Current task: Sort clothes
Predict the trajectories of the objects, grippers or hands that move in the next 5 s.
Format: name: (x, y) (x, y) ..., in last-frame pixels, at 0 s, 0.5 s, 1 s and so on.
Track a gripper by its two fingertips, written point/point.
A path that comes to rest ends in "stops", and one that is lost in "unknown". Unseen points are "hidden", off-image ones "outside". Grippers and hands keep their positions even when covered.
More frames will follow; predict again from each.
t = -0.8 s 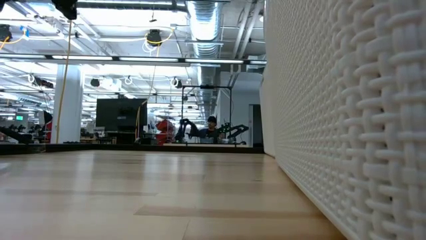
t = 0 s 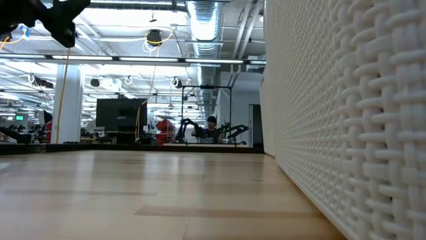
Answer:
black robot gripper: (71, 47)/(90, 1) (70, 50)/(92, 6) (70, 53)/(94, 11) (69, 56)/(96, 15) (69, 57)/(97, 17) (69, 57)/(97, 16) (70, 56)/(95, 15) (70, 55)/(93, 14) (70, 55)/(91, 15) (69, 59)/(91, 20) (66, 72)/(89, 38)

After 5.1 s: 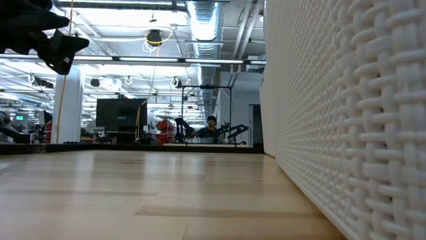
black robot gripper: (65, 75)/(89, 42) (63, 82)/(85, 61) (61, 89)/(81, 79) stops

